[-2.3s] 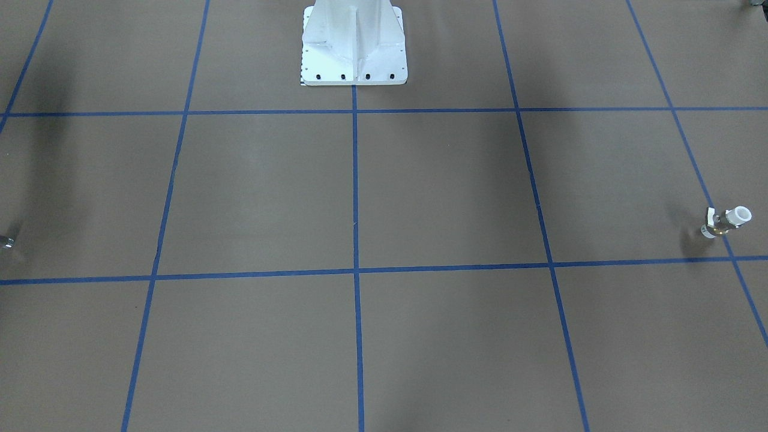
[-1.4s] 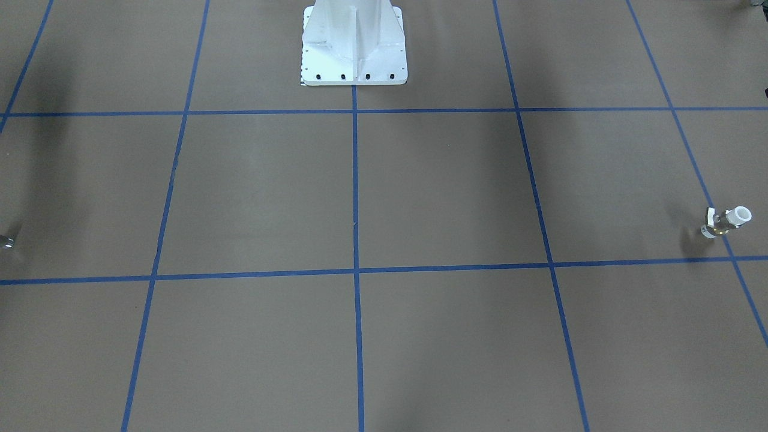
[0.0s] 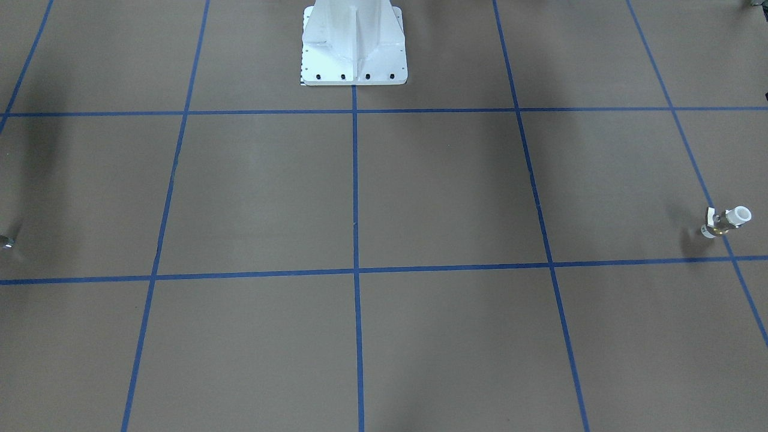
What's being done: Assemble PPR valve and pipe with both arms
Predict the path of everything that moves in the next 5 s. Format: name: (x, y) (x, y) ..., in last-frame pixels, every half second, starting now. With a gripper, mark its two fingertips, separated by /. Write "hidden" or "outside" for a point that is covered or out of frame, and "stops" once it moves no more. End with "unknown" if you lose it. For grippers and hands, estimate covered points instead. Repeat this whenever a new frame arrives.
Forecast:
robot's left gripper: outside outside outside/(740, 171) outside/(734, 195) (763, 217)/(720, 207) (754, 219)/(715, 210) (750, 219)/(716, 211) (747, 219)/(718, 213) (747, 220)/(718, 213) (749, 220)/(721, 213) (752, 219)/(726, 213)

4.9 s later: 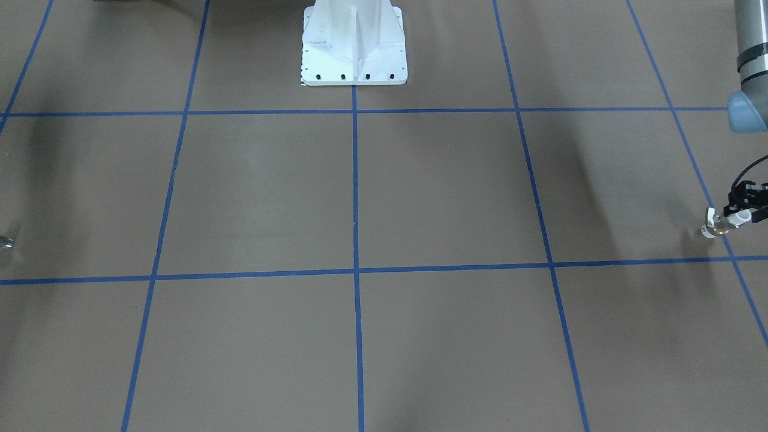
white PPR valve with brass body: (725, 222) (725, 225) (664, 216) (570, 201) (493, 200) (434, 214) (374, 228) (359, 230) (357, 228) stops
robot's left gripper: (753, 219)/(725, 213) (747, 221)/(730, 217) (748, 217)/(730, 214) (636, 193)/(618, 193) (493, 173)/(476, 178) (404, 190)/(388, 198) (373, 213)/(358, 222) (369, 213)/(354, 222) stops

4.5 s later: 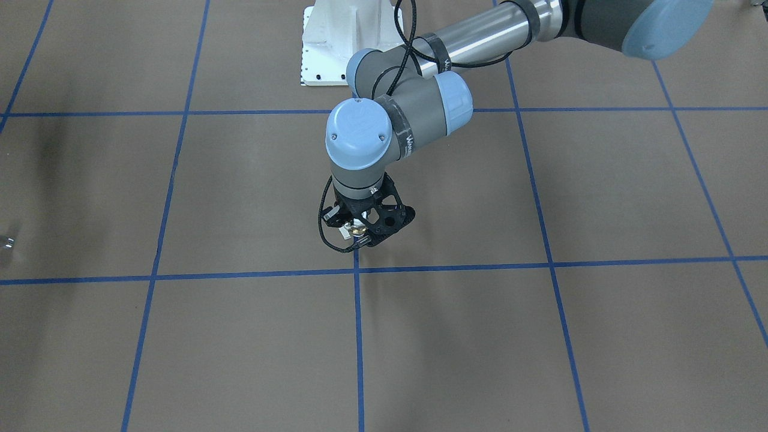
robot's left gripper: (366, 210)/(352, 219) (365, 209)/(351, 218) (365, 208)/(351, 216) (365, 208)/(349, 217) (375, 196)/(337, 216) (421, 162)/(378, 174) (457, 143)/(412, 148) stops
robot's right gripper: outside outside outside outside outside (6, 217)/outside (21, 243)/outside (18, 226)/outside (14, 219)/outside (18, 227)/outside (18, 230)/outside

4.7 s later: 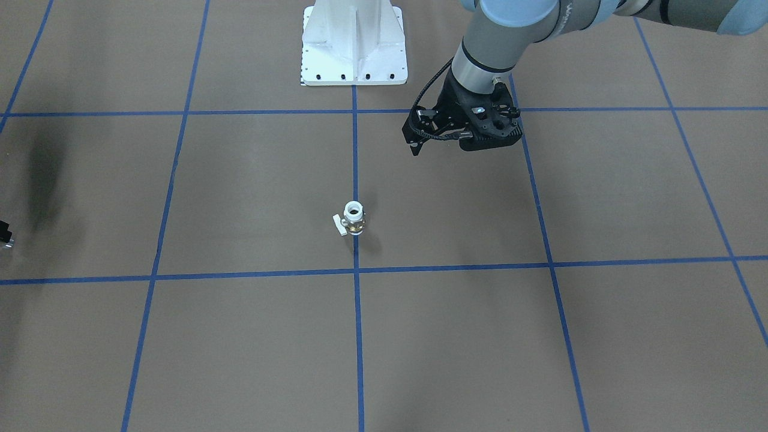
small chrome pipe fitting: (5, 241) (5, 241) (5, 241) (21, 242) (75, 245) (130, 248) (210, 234) (317, 197) (330, 200) (343, 203) (353, 205)
robot's left gripper: (460, 145)/(416, 151) (461, 146)/(417, 152) (461, 147)/(417, 153) (461, 147)/(416, 153) (466, 147)/(421, 153) (509, 147)/(464, 147) (588, 155)/(540, 149) (632, 159)/(583, 151) (641, 161)/(591, 153) stops
robot's right gripper: (18, 229)/outside (16, 230)/outside (17, 231)/outside (13, 231)/outside (28, 244)/(14, 242) (103, 260)/(88, 258) (245, 219)/(232, 216) (330, 190)/(317, 186) (352, 194)/(339, 190) (358, 199)/(345, 195) (358, 198)/(346, 195)

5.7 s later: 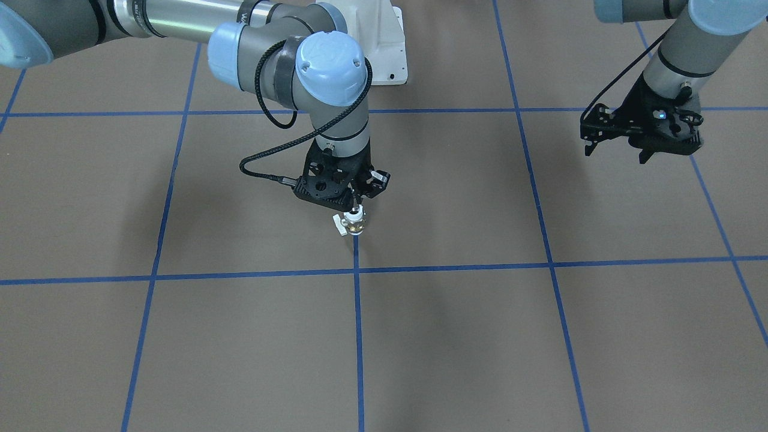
robot's left gripper: (638, 161)/(588, 153) (637, 161)/(587, 153) (636, 161)/(586, 153) (636, 161)/(587, 153) (635, 159)/(586, 152) (633, 158)/(584, 152) (633, 158)/(583, 152) (632, 158)/(583, 151) (631, 158)/(582, 152) (632, 156)/(583, 148) (663, 146)/(613, 135)
robot's right gripper: (358, 198)/(346, 195) (359, 201)/(347, 197) (358, 201)/(345, 197) (359, 200)/(347, 196) (360, 200)/(348, 197) (359, 203)/(347, 200) (362, 205)/(344, 199) (374, 206)/(332, 193) (371, 206)/(328, 192) (292, 188)/(246, 178) (157, 183)/(106, 179)

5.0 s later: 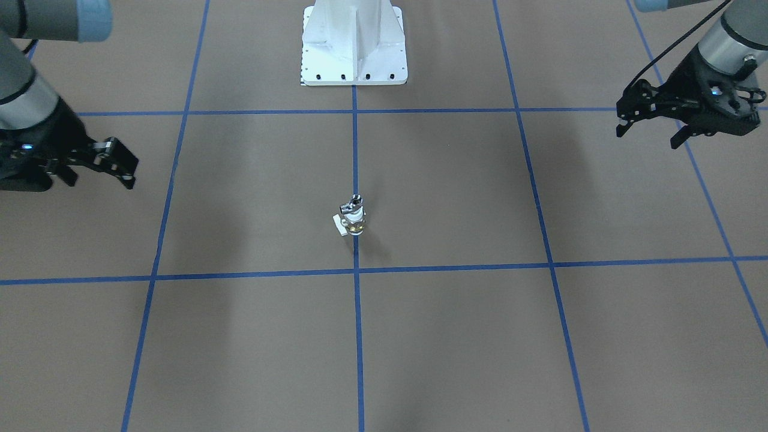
robot's left gripper: (664, 146)/(614, 135) (713, 146)/(662, 134) (747, 154)/(695, 143) (754, 150)/(704, 141) (766, 149)/(717, 141) outside/(719, 141) outside/(722, 139) outside/(724, 134) stops
robot's right gripper: (156, 183)/(105, 179) (12, 166)/outside outside outside outside outside outside stops

